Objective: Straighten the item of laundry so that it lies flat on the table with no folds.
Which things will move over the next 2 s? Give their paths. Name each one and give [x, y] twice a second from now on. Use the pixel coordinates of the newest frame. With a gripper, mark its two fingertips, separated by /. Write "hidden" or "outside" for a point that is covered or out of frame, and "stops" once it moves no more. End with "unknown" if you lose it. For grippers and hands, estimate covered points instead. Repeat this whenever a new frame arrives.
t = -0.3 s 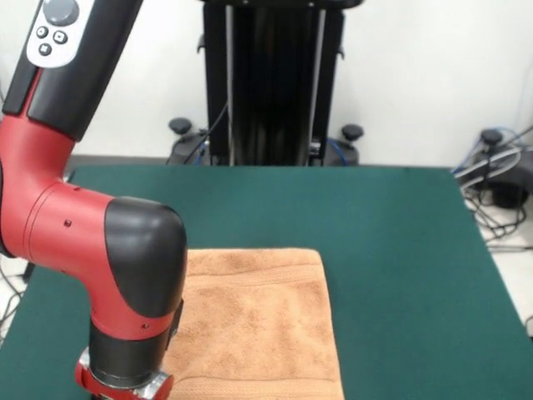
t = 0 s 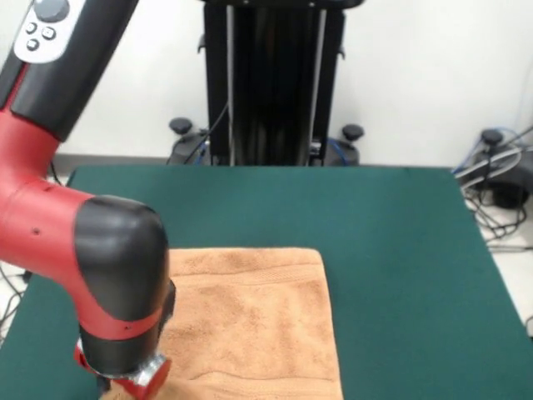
gripper: outside [144, 331]/[116, 316] [115, 317]/[84, 300] [94, 306]/[60, 288] [73, 330]/[37, 311]

